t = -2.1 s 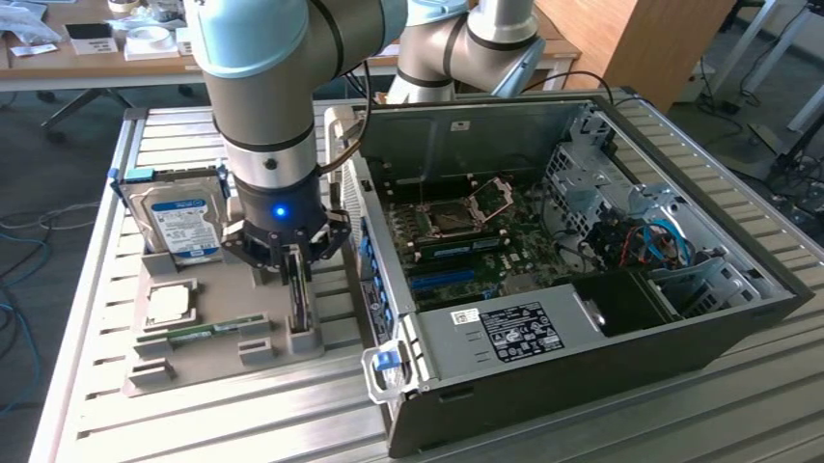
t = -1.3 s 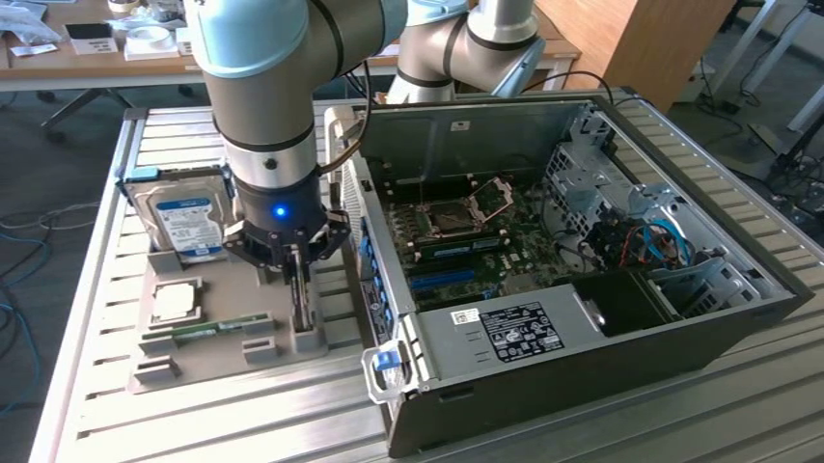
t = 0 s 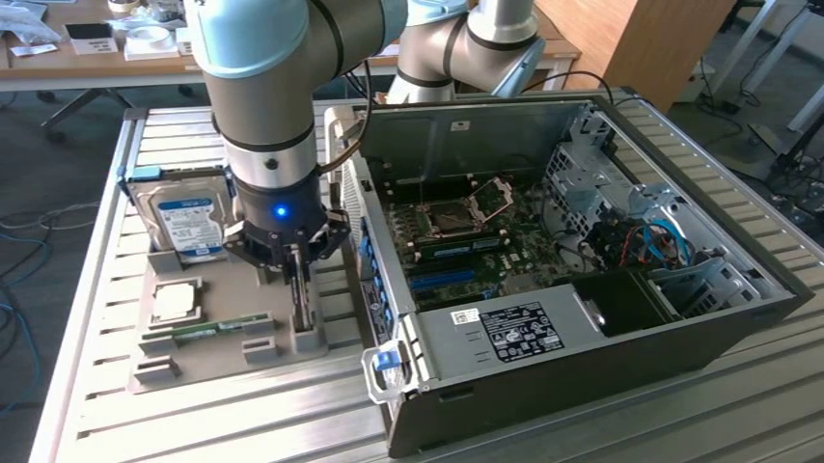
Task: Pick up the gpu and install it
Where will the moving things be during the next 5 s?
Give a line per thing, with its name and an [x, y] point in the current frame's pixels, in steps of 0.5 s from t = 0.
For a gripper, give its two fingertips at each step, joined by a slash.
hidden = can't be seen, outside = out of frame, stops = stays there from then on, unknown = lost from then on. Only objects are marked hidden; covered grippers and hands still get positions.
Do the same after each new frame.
graphics card: [300, 287] [300, 284] [299, 282] [299, 279] [296, 265] [293, 251] [290, 237] [287, 223] [285, 209] [284, 197] [283, 186]
gripper: [305, 277]/[291, 279] [305, 277]/[291, 279] [305, 274]/[291, 276] [304, 266]/[289, 268] [302, 256]/[287, 258] [301, 243]/[285, 245] [299, 230]/[283, 232] [297, 217]/[281, 219] [295, 203]/[278, 205] [294, 193]/[277, 195] [293, 184]/[275, 186]

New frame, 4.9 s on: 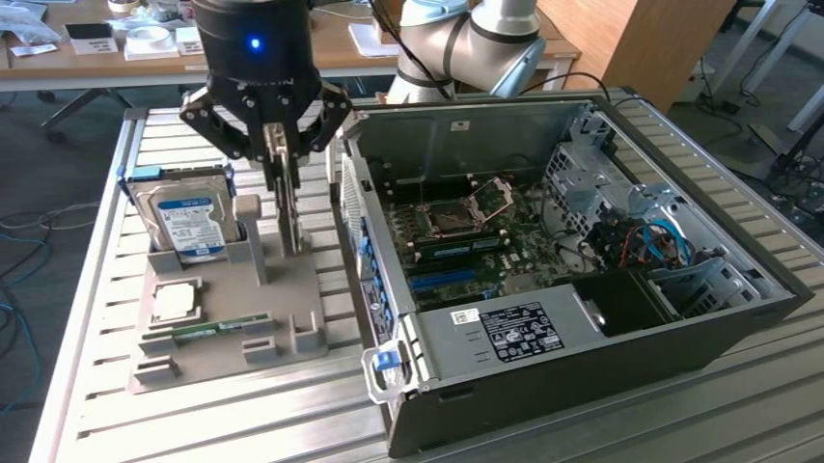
graphics card: [283, 188] [281, 179] [280, 172] [279, 166] [280, 165] [280, 163] [283, 162] [297, 160] [310, 159] [324, 157] [337, 156]
gripper: [293, 186]/[275, 188] [292, 177]/[274, 179] [291, 172]/[273, 173] [291, 167]/[272, 168] [290, 163]/[271, 165] [290, 163]/[271, 165] [294, 162]/[275, 164] [301, 160]/[282, 162] [313, 158]/[295, 160] [326, 157]/[308, 158] [343, 155]/[325, 156]

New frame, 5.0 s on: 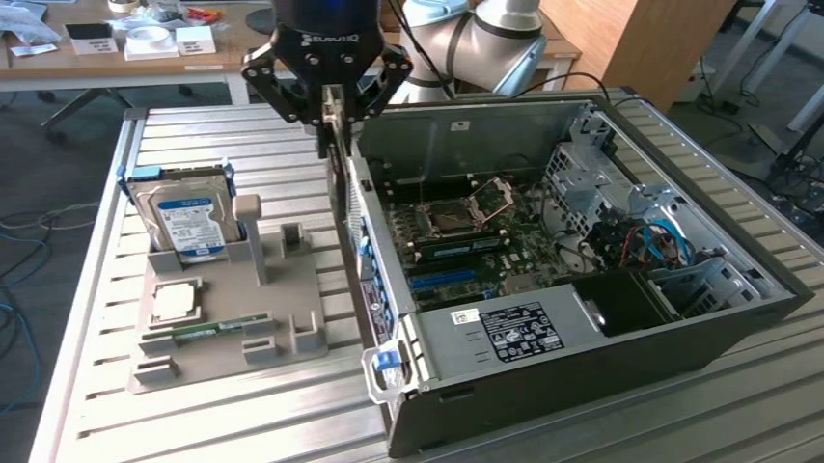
graphics card: [337, 156] [357, 153] [378, 151] [400, 150] [420, 148] [440, 146] [458, 145] [476, 143] [493, 142] [510, 140] [525, 139]
gripper: [343, 155]/[325, 156] [361, 153]/[343, 154] [380, 150]/[363, 152] [402, 148]/[385, 150] [422, 146]/[406, 147] [442, 144]/[426, 145] [460, 142]/[445, 143] [478, 140]/[463, 141] [496, 138]/[482, 139] [512, 136]/[498, 137] [528, 134]/[514, 135]

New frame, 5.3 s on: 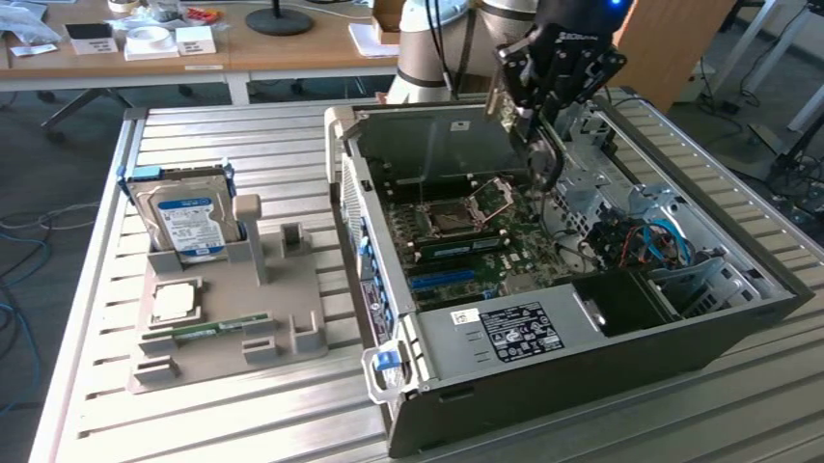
graphics card: [534, 138] [545, 136] [556, 135] [567, 133] [578, 131] [587, 130] [591, 129] [594, 129] stops
gripper: [538, 133]/[524, 134] [553, 132]/[539, 133] [566, 130]/[553, 131] [578, 129]/[564, 130] [588, 128]/[575, 129] [598, 127]/[585, 128] [599, 127]/[586, 128] stops

